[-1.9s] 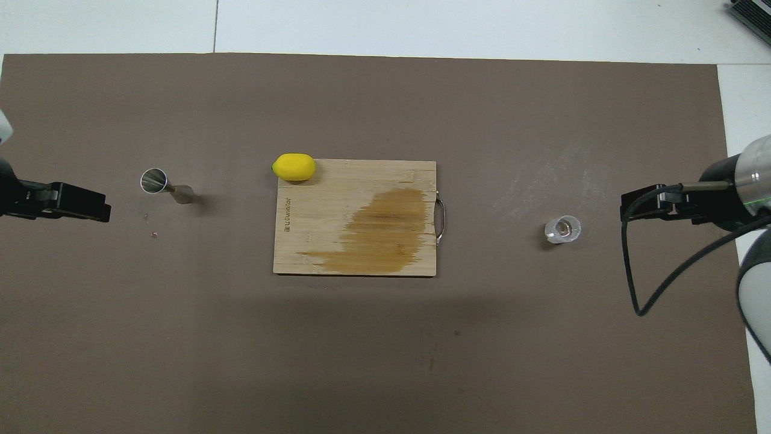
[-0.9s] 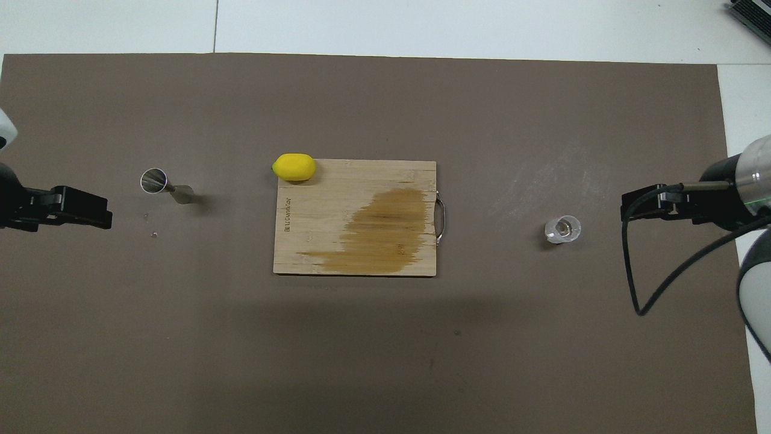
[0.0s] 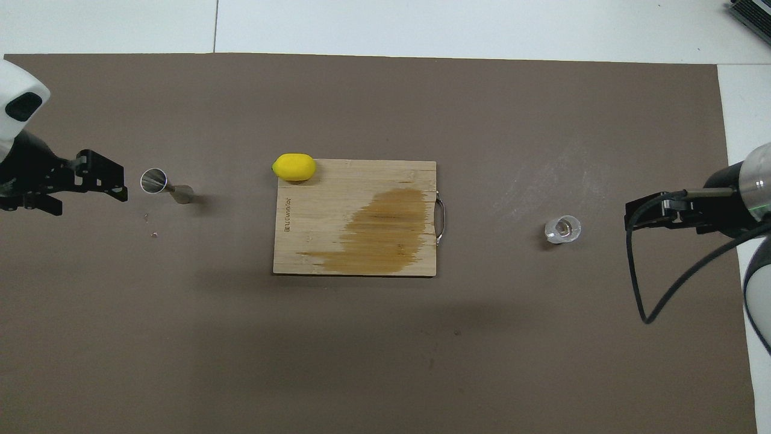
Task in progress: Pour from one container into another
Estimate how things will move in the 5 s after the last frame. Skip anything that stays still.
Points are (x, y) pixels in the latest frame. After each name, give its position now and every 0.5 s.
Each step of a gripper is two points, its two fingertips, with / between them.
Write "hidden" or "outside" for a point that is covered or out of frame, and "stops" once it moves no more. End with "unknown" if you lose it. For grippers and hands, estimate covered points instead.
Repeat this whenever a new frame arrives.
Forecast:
robot's left gripper: (121, 194)/(59, 208) (130, 155)/(88, 189) (114, 137)/(103, 187) (102, 164)/(113, 211) (118, 178)/(138, 218) (127, 177)/(150, 215) (139, 173)/(163, 209) (142, 170)/(166, 203) (143, 170)/(166, 200) (147, 170)/(166, 194) (149, 171)/(164, 189)
robot's right gripper: (698, 225)/(631, 223) (693, 226)/(636, 217) (698, 228)/(635, 199) (687, 236)/(642, 187) (678, 249)/(652, 195) (649, 262)/(631, 213) (619, 258)/(609, 214) (617, 260)/(613, 217) (615, 250)/(611, 209) (607, 239)/(601, 199) (604, 239)/(596, 199)

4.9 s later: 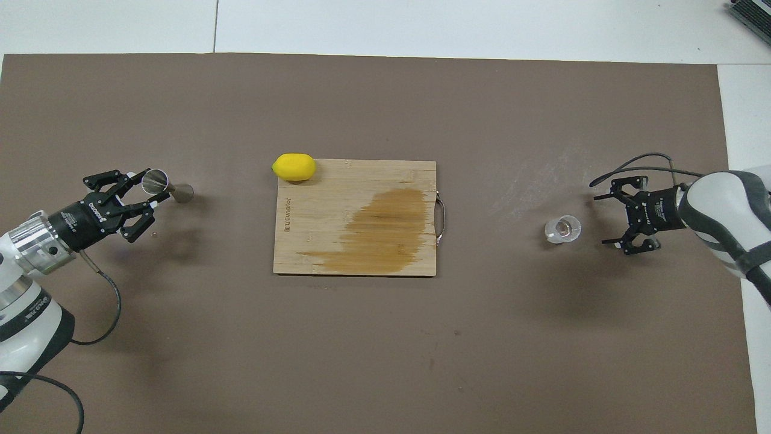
steel jigger: (167, 187) (164, 170) (220, 159) (318, 173) (378, 187) (395, 195) (399, 203) stops
small clear glass: (563, 229) (563, 229) (563, 229) (563, 229) (563, 229) (563, 229) (563, 229) (563, 229) (561, 226) (557, 221) (537, 211)
robot's left gripper: (150, 171)/(164, 190) (143, 153)/(157, 173) (198, 137)/(210, 160) (308, 147)/(320, 171) (377, 169)/(393, 191) (389, 182)/(404, 202) (393, 188)/(408, 209) (393, 191)/(408, 211) (388, 188)/(409, 216) (379, 182)/(408, 219) (396, 177)/(429, 217)
robot's right gripper: (605, 239)/(597, 199) (601, 241)/(594, 201) (592, 241)/(583, 202) (586, 243)/(578, 203) (569, 243)/(563, 203) (561, 245)/(555, 205) (558, 247)/(553, 208) (556, 244)/(553, 206) (554, 244)/(552, 208) (550, 235)/(549, 213) (528, 225)/(528, 201)

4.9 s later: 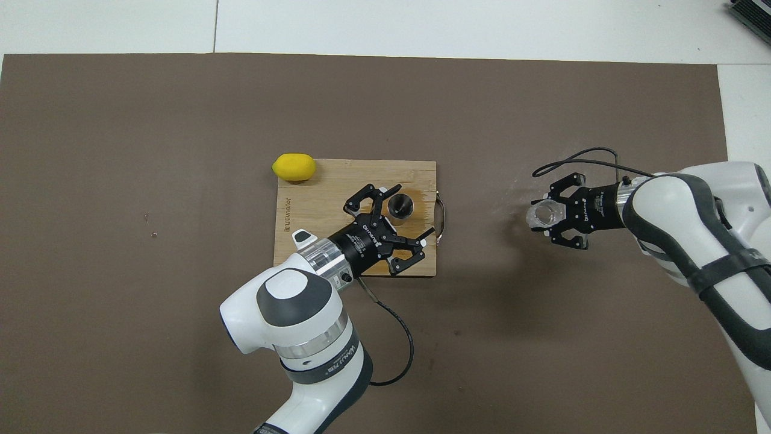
small clear glass: (546, 215) (514, 201) (482, 188) (448, 181) (432, 189) (427, 198) (421, 203) hidden hidden hidden hidden
robot's left gripper: (399, 186)/(430, 225) (371, 148)/(404, 192) (333, 104)/(357, 159) (309, 123)/(302, 179) (261, 145)/(233, 189) (168, 157)/(130, 188) (133, 177)/(83, 185) (84, 189)/(23, 187) (71, 202)/(7, 199) (73, 214)/(6, 213) (104, 214)/(36, 215)
robot's right gripper: (534, 228)/(534, 205) (510, 218)/(510, 194) (477, 204)/(476, 178) (445, 195)/(446, 169) (434, 200)/(432, 174) (432, 211)/(429, 186) (431, 212)/(426, 188) (434, 210)/(426, 186) (436, 206)/(428, 182) (433, 200)/(424, 177) (435, 197)/(425, 174)

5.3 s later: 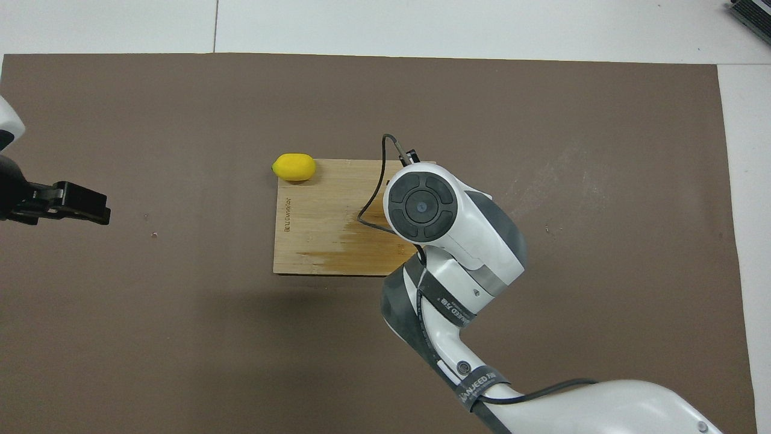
small clear glass: hidden hidden hidden hidden (447, 178) (479, 178) (527, 187) (557, 202) (565, 211) stops
robot's right gripper: (431, 199)/(421, 176) (430, 198)/(419, 175) (431, 196)/(420, 173) (425, 199)/(417, 175) (438, 197)/(432, 171) (474, 192)/(470, 166) (523, 202)/(523, 177) (544, 217)/(546, 194) (556, 224)/(558, 201) (559, 232)/(562, 196) (564, 228)/(569, 187)

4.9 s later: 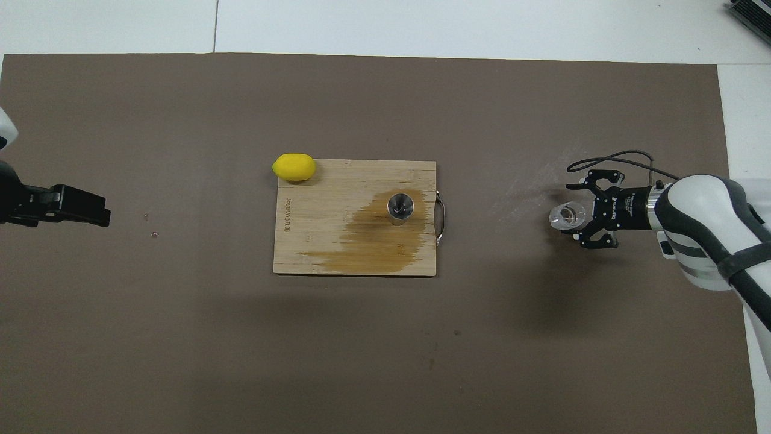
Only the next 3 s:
robot's left gripper: (102, 217)/(34, 218) (105, 214)/(38, 215) (115, 212)/(51, 214) (114, 212)/(49, 213) (101, 212)/(34, 214) stops
robot's right gripper: (563, 230)/(568, 189) (571, 225)/(575, 182) (588, 233)/(581, 187) (585, 244)/(547, 213) (654, 211)/(597, 198) (715, 193)/(648, 178) (726, 201)/(659, 185)

